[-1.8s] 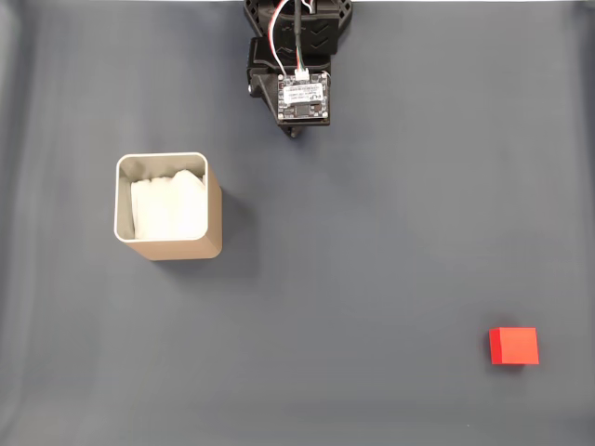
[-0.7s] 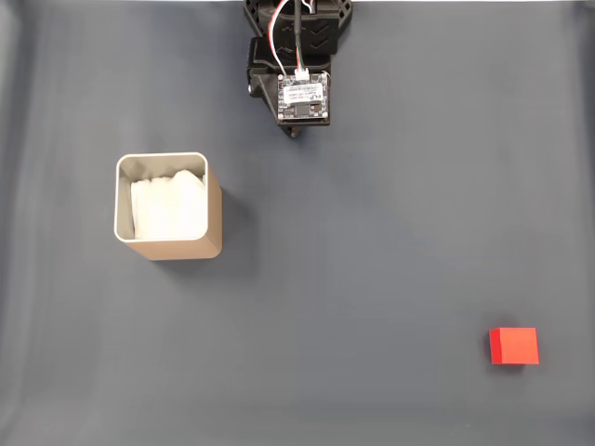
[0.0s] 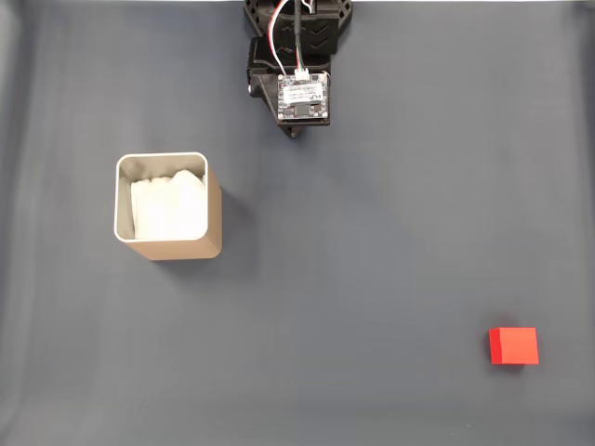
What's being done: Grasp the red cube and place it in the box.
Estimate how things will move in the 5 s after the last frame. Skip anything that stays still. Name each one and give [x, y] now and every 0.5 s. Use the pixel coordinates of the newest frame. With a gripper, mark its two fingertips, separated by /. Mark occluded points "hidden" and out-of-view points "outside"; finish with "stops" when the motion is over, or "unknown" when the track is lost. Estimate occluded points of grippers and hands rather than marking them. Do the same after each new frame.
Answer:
black gripper: [291, 136]/[296, 137] [291, 136]/[296, 137] [291, 136]/[296, 137] [291, 136]/[296, 137] [291, 138]/[296, 139] [289, 155]/[295, 157] [298, 168]/[304, 170] [322, 185]/[330, 186] [376, 204]/[385, 204] [435, 221]/[445, 219] [475, 249]/[484, 248]

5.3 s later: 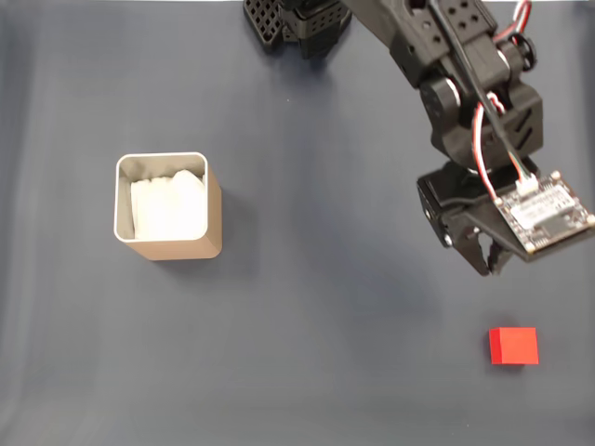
black gripper: [485, 274]/[496, 273] [506, 316]/[522, 312] [504, 343]/[546, 320] [484, 341]/[539, 313] [479, 345]/[543, 317] [474, 350]/[547, 321] [474, 358]/[549, 329] [480, 368]/[547, 342] [488, 365]/[533, 347] [488, 363]/[531, 346] [481, 357]/[525, 342]

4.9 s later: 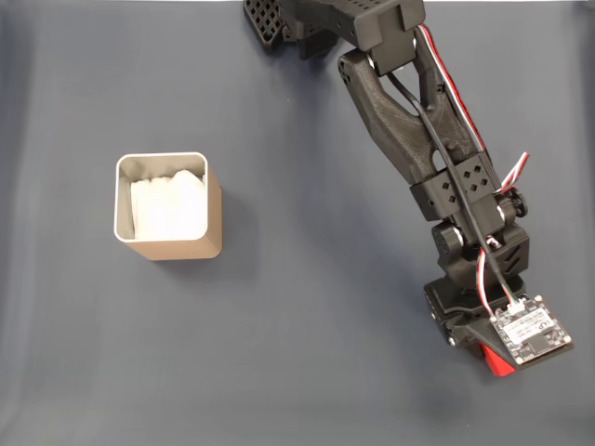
red cube: [506, 351] [498, 341] [487, 318] [422, 295] [322, 276] [239, 252] [183, 219] [133, 193] [121, 183] [131, 179] [141, 175]
black gripper: [482, 360]/[526, 344] [475, 348]/[519, 333] [460, 323]/[506, 310] [396, 296]/[445, 289] [297, 273]/[351, 280] [217, 244]/[271, 263] [165, 207]/[216, 237] [121, 176]/[165, 215] [111, 163]/[152, 206] [122, 160]/[162, 202] [133, 156]/[173, 198]

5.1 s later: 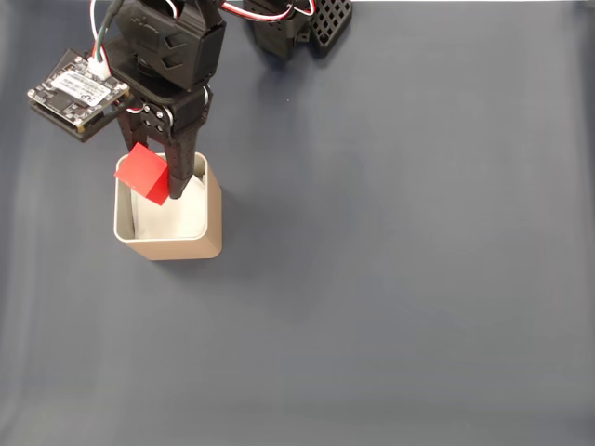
red cube: [143, 174] [142, 179] [163, 205] [176, 220] stops
black gripper: [135, 155]/[175, 197] [133, 162]/[173, 202] [134, 169]/[193, 213] [133, 173]/[197, 217] [132, 174]/[184, 214] [130, 175]/[171, 211] [173, 174]/[202, 200] [226, 172]/[245, 187] [279, 170]/[288, 174] [290, 163]/[297, 165] [295, 144]/[301, 145]

